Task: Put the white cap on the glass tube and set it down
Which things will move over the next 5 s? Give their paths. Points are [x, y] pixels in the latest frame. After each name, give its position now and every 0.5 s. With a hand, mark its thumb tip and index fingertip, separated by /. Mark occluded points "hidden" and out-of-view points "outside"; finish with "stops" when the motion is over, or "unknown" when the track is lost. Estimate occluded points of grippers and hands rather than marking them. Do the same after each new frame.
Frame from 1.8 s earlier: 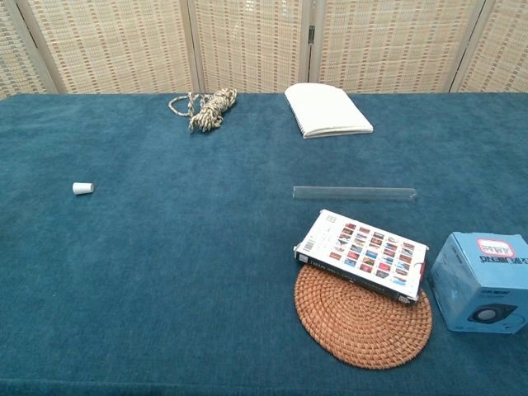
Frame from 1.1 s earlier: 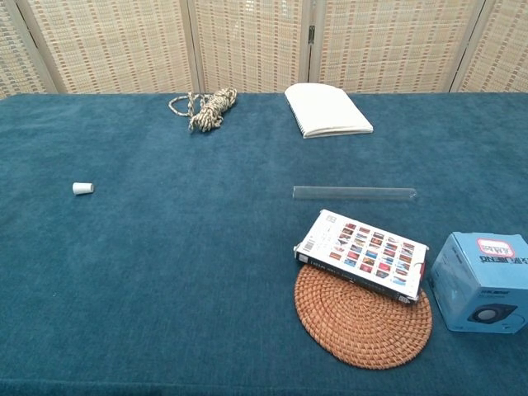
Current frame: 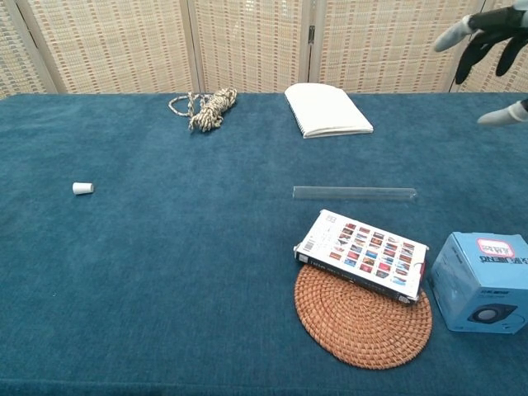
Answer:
clear glass test tube: [355, 193] [355, 193] [355, 193] [355, 193] [355, 193] [355, 193] [354, 192] [352, 182] [369, 137] [417, 101] [448, 102]
left robot hand: outside outside outside outside outside outside outside outside outside [0, 142]/[39, 81] [3, 193]/[33, 146]
right robot hand: [479, 121]/[436, 48] [410, 146]/[382, 104] [371, 174]/[352, 148] [356, 194]/[343, 174] [349, 200]/[341, 184] [348, 201]/[341, 187] [347, 199]/[342, 186] [346, 188]/[342, 175] [366, 145]/[361, 128] [413, 110]/[409, 91] [443, 111]/[439, 92]

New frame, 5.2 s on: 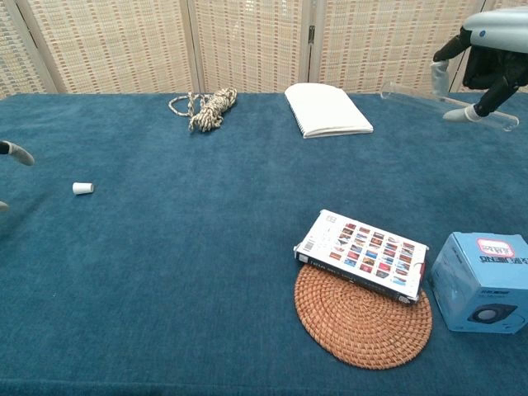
clear glass test tube: [450, 107] [454, 115] [459, 116] [466, 113] [474, 111] [477, 111] [481, 109] [484, 110] [484, 113] [482, 117] [481, 119]
small white cap: [83, 188] [83, 188] [84, 188] [87, 187] [93, 185] stops
left robot hand: [7, 208]/[32, 163] [33, 214]/[52, 183] [50, 215]/[67, 187] [61, 212]/[78, 184] [70, 208]/[87, 180] [74, 202]/[91, 171] [70, 174]/[90, 136] [65, 153]/[88, 125] [73, 164]/[92, 147] [85, 179]/[100, 165] [87, 186]/[100, 172]
right robot hand: [445, 116]/[441, 97] [449, 125]/[443, 105] [455, 125]/[449, 106] [462, 122]/[456, 103] [468, 120]/[462, 102] [471, 120]/[466, 101] [473, 118]/[469, 99] [475, 119]/[471, 100] [476, 123]/[471, 103] [475, 125]/[470, 107] [474, 127]/[469, 109]

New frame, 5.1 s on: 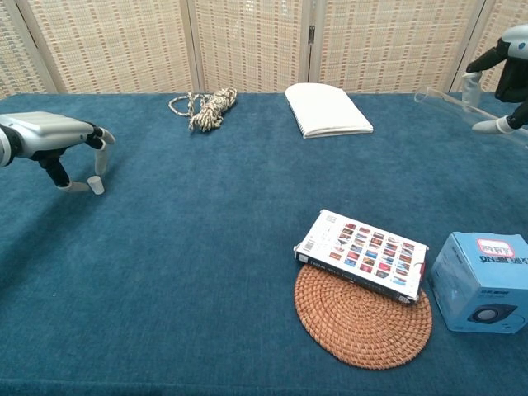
clear glass test tube: [481, 120] [481, 120] [480, 120] [481, 120] [482, 120] [476, 121] [437, 123] [350, 125] [287, 122] [265, 118] [259, 116]
small white cap: [96, 185] [96, 185] [96, 185] [96, 185] [96, 185] [99, 176] [117, 138] [150, 83] [177, 54] [195, 50] [205, 54]
left robot hand: [87, 187]/[100, 173] [90, 186]/[99, 175] [90, 189]/[98, 177] [91, 187]/[100, 177] [92, 186]/[99, 177] [95, 178]/[101, 168] [112, 140]/[118, 130] [145, 84]/[149, 74] [171, 57]/[176, 46] [189, 53]/[195, 40] [199, 57]/[204, 42]
right robot hand: [474, 128]/[469, 109] [474, 128]/[469, 109] [473, 129]/[468, 110] [474, 129]/[469, 111] [475, 129]/[470, 111] [470, 129]/[465, 112] [434, 132]/[428, 115] [348, 135]/[346, 118] [286, 133]/[286, 116] [264, 129]/[265, 113] [258, 126]/[260, 110]

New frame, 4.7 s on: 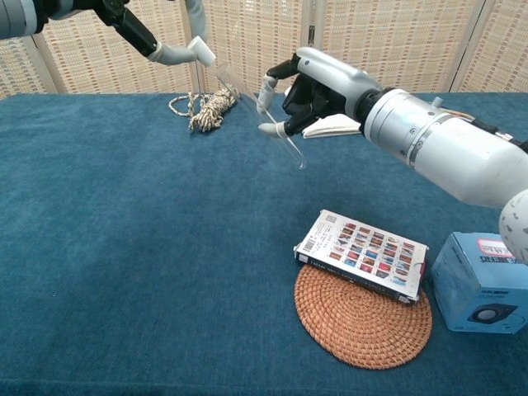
clear glass test tube: [261, 116] [258, 116] [255, 118] [253, 122] [262, 129] [300, 135] [302, 163] [297, 180] [295, 188] stops
small white cap: [201, 51] [207, 55] [211, 61] [212, 68] [209, 88] [229, 139] [236, 172] [237, 184] [235, 196] stops
left robot hand: [196, 54]/[201, 40] [201, 58]/[207, 44] [205, 64]/[210, 51] [207, 70]/[212, 58] [193, 87]/[212, 40] [135, 114]/[163, 49] [106, 129]/[135, 62] [100, 142]/[130, 76] [100, 144]/[130, 78] [72, 130]/[98, 66] outside
right robot hand: [260, 127]/[262, 111] [258, 125]/[259, 109] [253, 125]/[253, 109] [247, 125]/[249, 110] [252, 132]/[256, 117] [285, 144]/[285, 130] [287, 171]/[288, 156] [283, 186]/[286, 173] [287, 194]/[282, 167] [328, 129]/[321, 116] [491, 88]/[483, 92]

